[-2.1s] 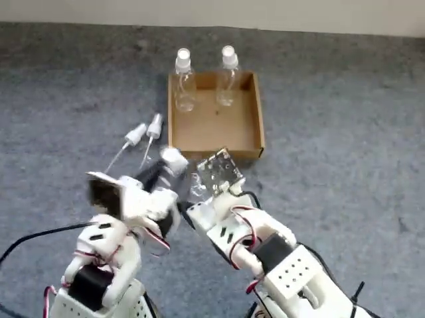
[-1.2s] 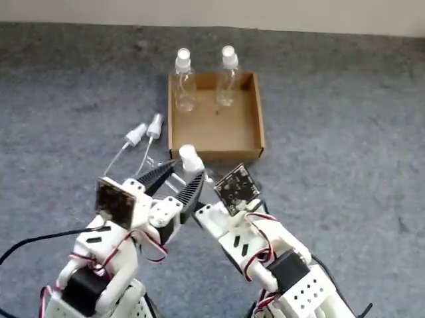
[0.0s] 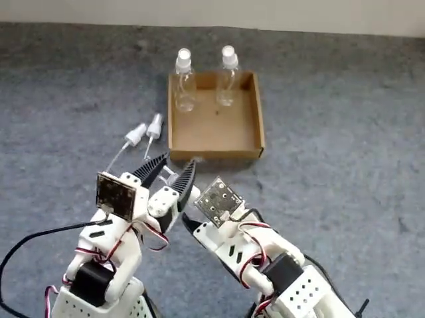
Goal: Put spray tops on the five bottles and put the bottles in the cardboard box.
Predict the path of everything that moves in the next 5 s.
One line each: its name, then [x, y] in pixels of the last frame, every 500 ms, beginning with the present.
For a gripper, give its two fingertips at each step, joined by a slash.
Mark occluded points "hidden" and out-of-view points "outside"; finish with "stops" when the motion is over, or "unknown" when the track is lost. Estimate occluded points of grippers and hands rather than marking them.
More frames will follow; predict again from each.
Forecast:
clear plastic bottle: [214, 213] [214, 213] [214, 213] [214, 213] [214, 213] [214, 214] [219, 209] [226, 195] [218, 142] [201, 140] [207, 153]
white spray top: [187, 191] [187, 191] [185, 190] [185, 190] [185, 190] [187, 191] [198, 183] [216, 165] [208, 108] [188, 104] [201, 123]
left gripper: [167, 153]/[195, 160] [163, 154]/[195, 160] [136, 142]/[164, 146] [135, 146]/[163, 149] [139, 149]/[166, 152] [163, 151]/[185, 158] [173, 155]/[194, 162] [173, 158]/[196, 165] [179, 162]/[199, 171] [178, 164]/[203, 182] [180, 165]/[206, 187]
right gripper: [183, 213]/[211, 193] [183, 213]/[211, 193] [183, 213]/[211, 193] [183, 213]/[211, 193] [183, 213]/[211, 193] [184, 214]/[212, 193] [190, 205]/[219, 187] [203, 186]/[234, 173] [195, 134]/[225, 123] [179, 140]/[209, 126] [185, 154]/[214, 141]

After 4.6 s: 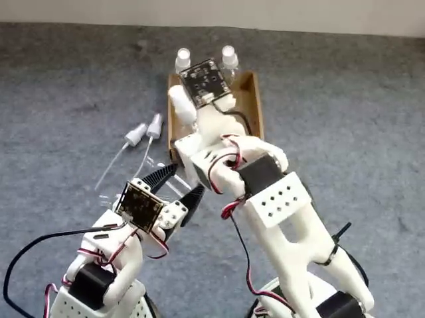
clear plastic bottle: [198, 142] [209, 156] [230, 128] [232, 110] [232, 106] stops
white spray top: [183, 106] [205, 127] [230, 105] hidden hidden hidden hidden hidden hidden hidden hidden
left gripper: [178, 164]/[204, 185] [180, 165]/[206, 187] [170, 157]/[186, 165] [162, 150]/[172, 154] [160, 148]/[169, 150] [160, 148]/[169, 150] [160, 148]/[169, 150] [161, 148]/[169, 151] [161, 148]/[169, 152] [161, 148]/[169, 152] [152, 148]/[164, 151]
right gripper: [176, 144]/[205, 129] [188, 157]/[217, 144] [211, 121]/[240, 116] [219, 103]/[244, 100] [220, 101]/[244, 98] [220, 102]/[245, 99] [220, 103]/[245, 99] [220, 99]/[246, 95] [220, 94]/[248, 91] [223, 83]/[253, 79] [233, 83]/[263, 79]

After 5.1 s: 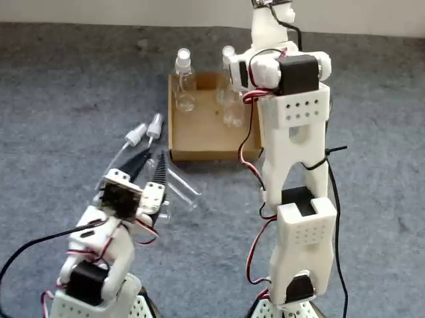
clear plastic bottle: [175, 183] [175, 183] [175, 183] [175, 183] hidden hidden hidden hidden [345, 201] stops
left gripper: [150, 148]/[163, 151] [85, 157]/[98, 156] [47, 180]/[63, 181] [53, 207]/[71, 211] [68, 221]/[87, 224] [70, 221]/[89, 225] [80, 203]/[99, 207] [97, 171]/[115, 177] [113, 140]/[131, 146] [122, 129]/[139, 136] [127, 132]/[142, 139]
right gripper: [235, 83]/[266, 79] [252, 142]/[282, 136] [241, 186]/[267, 173] [174, 187]/[197, 170] [147, 186]/[172, 166] [154, 191]/[177, 172] [191, 196]/[213, 178] [245, 201]/[268, 184] [300, 206]/[324, 190] [321, 208]/[346, 193] [321, 207]/[345, 192]

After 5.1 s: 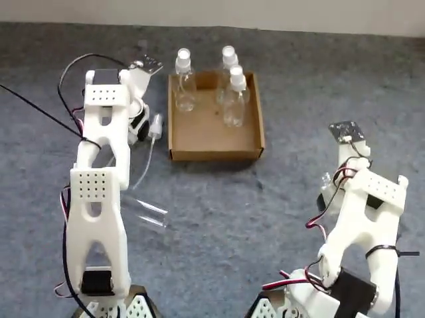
clear plastic bottle: [345, 200] [344, 202] hidden hidden hidden hidden [231, 182] [210, 205] [202, 210] [197, 214] [199, 209]
white spray top: [127, 143] [102, 124] hidden hidden hidden hidden [119, 143] [84, 131] [100, 139] [117, 147] [141, 151]
left gripper: [127, 133]/[142, 140] [103, 109]/[116, 114] [112, 161]/[125, 167] [125, 206]/[138, 212] [128, 209]/[141, 215] [126, 184]/[141, 188] [113, 132]/[130, 131] [68, 120]/[86, 112] [85, 130]/[104, 122] [103, 139]/[123, 132] [128, 144]/[150, 141]
right gripper: [321, 207]/[345, 192] [319, 211]/[344, 195] [318, 213]/[342, 197] [315, 210]/[340, 195] [313, 204]/[338, 191] [282, 195]/[307, 181] [212, 182]/[238, 167] [184, 201]/[209, 185] [176, 211]/[200, 192] [171, 218]/[194, 197] [175, 214]/[200, 193]

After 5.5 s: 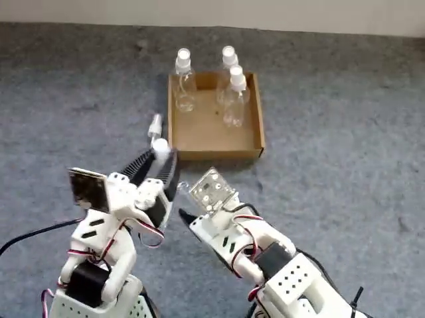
clear plastic bottle: [202, 205] [203, 194] [205, 192] [206, 188] [208, 181] [218, 157] [213, 139] [202, 130] [218, 124] [234, 117] [197, 111]
white spray top: [165, 155] [171, 162] [176, 163] [181, 161] [190, 150] [207, 121] [202, 101] [189, 92] [211, 82] [234, 72] [191, 72]
left gripper: [153, 149]/[176, 149] [160, 152]/[182, 152] [164, 153]/[186, 154] [167, 153]/[190, 155] [173, 155]/[197, 161] [170, 156]/[194, 163] [168, 152]/[194, 167] [168, 148]/[197, 172] [156, 145]/[182, 161] [143, 142]/[168, 151] [133, 138]/[143, 138]
right gripper: [179, 209]/[205, 189] [179, 201]/[206, 181] [181, 198]/[209, 178] [183, 195]/[210, 170] [190, 187]/[212, 156] [198, 154]/[226, 135] [191, 133]/[222, 122] [180, 129]/[210, 116] [198, 119]/[229, 109] [215, 108]/[247, 101] [175, 99]/[206, 90]

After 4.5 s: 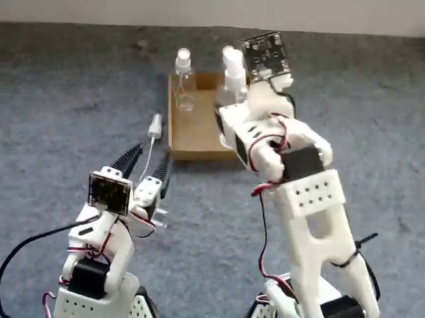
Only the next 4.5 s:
clear plastic bottle: [234, 117] [197, 111] [195, 113] [186, 119] [184, 113] [183, 108] [183, 109] [184, 109] stops
white spray top: [234, 72] [191, 72] [188, 76] [178, 88] [178, 83] [177, 80] [178, 81] [180, 81] [182, 80] [185, 79]
left gripper: [143, 142]/[168, 151] [133, 138]/[143, 138] [80, 140]/[92, 139] [102, 162]/[114, 161] [103, 164]/[115, 162] [104, 165]/[117, 164] stops
right gripper: [215, 108]/[247, 101] [175, 99]/[206, 90] [173, 101]/[204, 91] [167, 114]/[196, 103] [166, 108]/[195, 97] [166, 104]/[195, 93] [166, 105]/[196, 94] [168, 104]/[198, 93] [170, 102]/[199, 92] [172, 101]/[200, 92]

